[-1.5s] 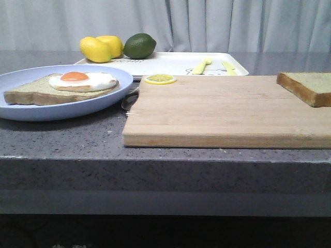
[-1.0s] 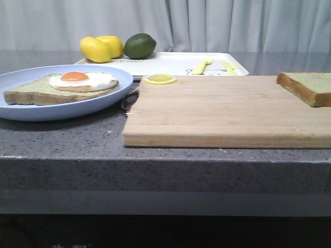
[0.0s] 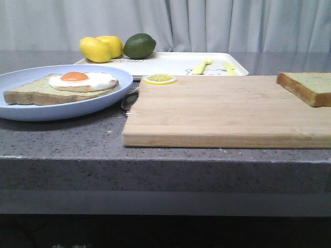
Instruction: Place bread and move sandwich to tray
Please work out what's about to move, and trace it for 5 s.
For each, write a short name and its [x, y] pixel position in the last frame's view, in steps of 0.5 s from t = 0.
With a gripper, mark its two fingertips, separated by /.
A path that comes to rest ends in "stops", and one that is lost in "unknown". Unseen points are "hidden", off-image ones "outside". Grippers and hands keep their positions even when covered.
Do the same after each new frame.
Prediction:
plain bread slice: [320, 88] [320, 88] [320, 88] [320, 88] [320, 88] [320, 88] [320, 88] [320, 81] [295, 27] [126, 2] [59, 56]

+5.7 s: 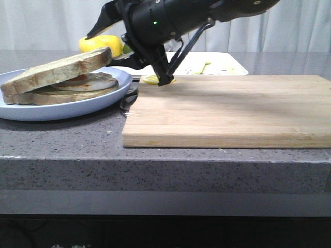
plain bread slice: [57, 71] [56, 71] [57, 72] [57, 72] [57, 72] [57, 72] [57, 72] [56, 72] [50, 66] [45, 12] [93, 16]
light blue plate: [55, 92] [55, 92] [55, 92] [55, 92] [55, 92] [55, 92] [55, 92] [54, 92] [47, 87] [56, 27] [97, 31]
bread slice with fried egg: [62, 90] [62, 90] [62, 90] [62, 90] [62, 90] [62, 90] [62, 90] [61, 90] [53, 86] [58, 24] [101, 28]
left gripper: outside outside outside outside outside outside [4, 83]/[0, 100] [5, 94]/[0, 107] outside outside outside

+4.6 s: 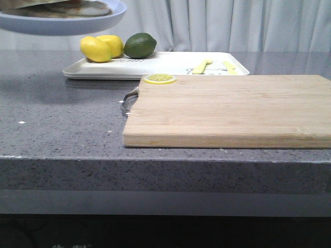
plain bread slice: [44, 0] [105, 20] [136, 36] [143, 43] [147, 44] [149, 45] stops
light blue plate: [58, 13] [106, 35] [133, 51] [141, 57] [145, 60] stops
bread slice with fried egg: [59, 9] [110, 32] [138, 49] [146, 55] [149, 57] stops
left gripper: outside [89, 40]/[83, 45] [97, 52]/[90, 57] [107, 60]/[99, 65] [112, 58]/[102, 66] [107, 45]/[100, 52] outside outside outside outside outside

